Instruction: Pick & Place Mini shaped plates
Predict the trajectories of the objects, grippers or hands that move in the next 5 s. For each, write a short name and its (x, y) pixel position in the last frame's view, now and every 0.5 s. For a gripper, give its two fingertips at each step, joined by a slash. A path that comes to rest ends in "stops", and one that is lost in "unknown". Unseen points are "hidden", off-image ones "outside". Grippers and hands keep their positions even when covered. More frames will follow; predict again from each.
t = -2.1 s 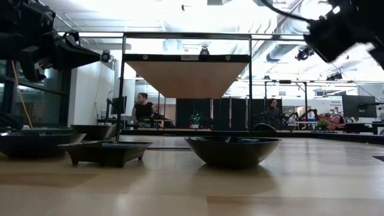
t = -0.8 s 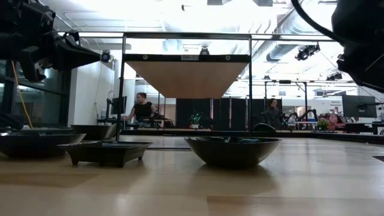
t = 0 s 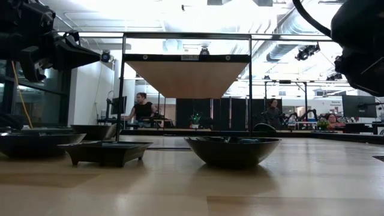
small black plate: hidden hidden hidden hidden hidden hidden (274, 5) hidden hidden (201, 41) (199, 46)
robot's right gripper: outside outside outside outside outside outside outside outside (209, 3)/(209, 3) (206, 35)/(206, 35) (209, 49)/(209, 49)

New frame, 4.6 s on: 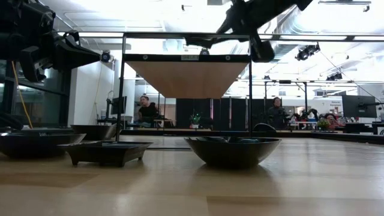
small black plate: (201, 41) (198, 47) (196, 52) hidden hidden hidden hidden hidden hidden hidden hidden
robot's right gripper: (208, 41)/(208, 41) (209, 51)/(209, 51) (202, 51)/(202, 52) (203, 58)/(203, 58) (203, 58)/(205, 60) (203, 50)/(207, 55) (210, 25)/(213, 32) outside/(234, 4) (272, 1)/(280, 10) (321, 50)/(334, 59) (294, 114)/(317, 130)

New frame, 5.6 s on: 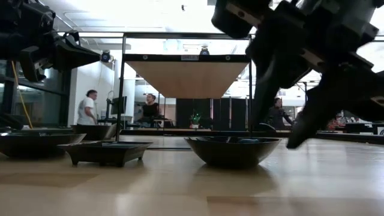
glossy black oval bowl: (233, 152) (226, 151) (221, 151) (214, 147) (202, 142) hidden hidden hidden (229, 11) (220, 36) (208, 48)
robot's right gripper: (254, 127)/(286, 148) (246, 139)/(273, 156) (249, 147)/(265, 156) (254, 150)/(258, 153) (236, 131)/(237, 132) (208, 13)/(208, 13) outside outside (225, 11)/(225, 11) (217, 40)/(217, 40) (206, 56)/(206, 56)

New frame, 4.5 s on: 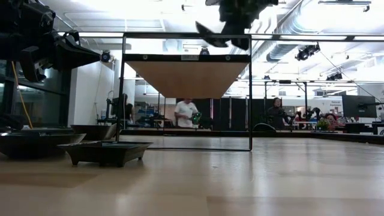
glossy black oval bowl: (220, 36) (208, 48) (203, 51) (200, 52) (199, 58) hidden hidden hidden hidden hidden hidden
robot's right gripper: (217, 40)/(217, 40) (206, 56)/(206, 56) (205, 58)/(205, 58) (199, 53)/(199, 53) (203, 63)/(203, 63) (205, 68)/(205, 68) (205, 68)/(205, 69) (204, 64)/(205, 67) (200, 30)/(199, 33) outside/(202, 1) outside

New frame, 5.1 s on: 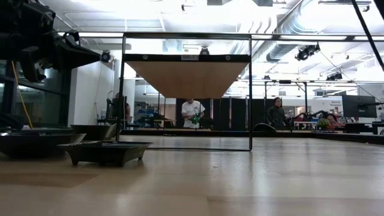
black square footed dish: (106, 153) (106, 153) (106, 153) (106, 153) (106, 153) (106, 153) (106, 153) (106, 153) (99, 151) (95, 133) (98, 66)
robot's right gripper: outside (123, 28)/(130, 36) (92, 51)/(103, 59) (51, 72)/(67, 80) (32, 93)/(75, 107) (57, 133)/(90, 135) (75, 156)/(98, 152) (88, 155)/(97, 153) (86, 147)/(86, 147) (83, 118)/(83, 118) (89, 28)/(89, 28)

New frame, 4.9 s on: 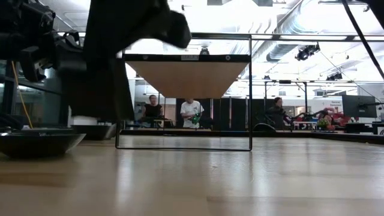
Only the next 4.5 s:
black square footed dish: (96, 89) (104, 4) hidden hidden (216, 8) (208, 36) (203, 44) (197, 51) (196, 53) hidden
robot's right gripper: (89, 60)/(89, 60) outside outside outside outside (208, 31)/(208, 31) (199, 47)/(199, 47) stops

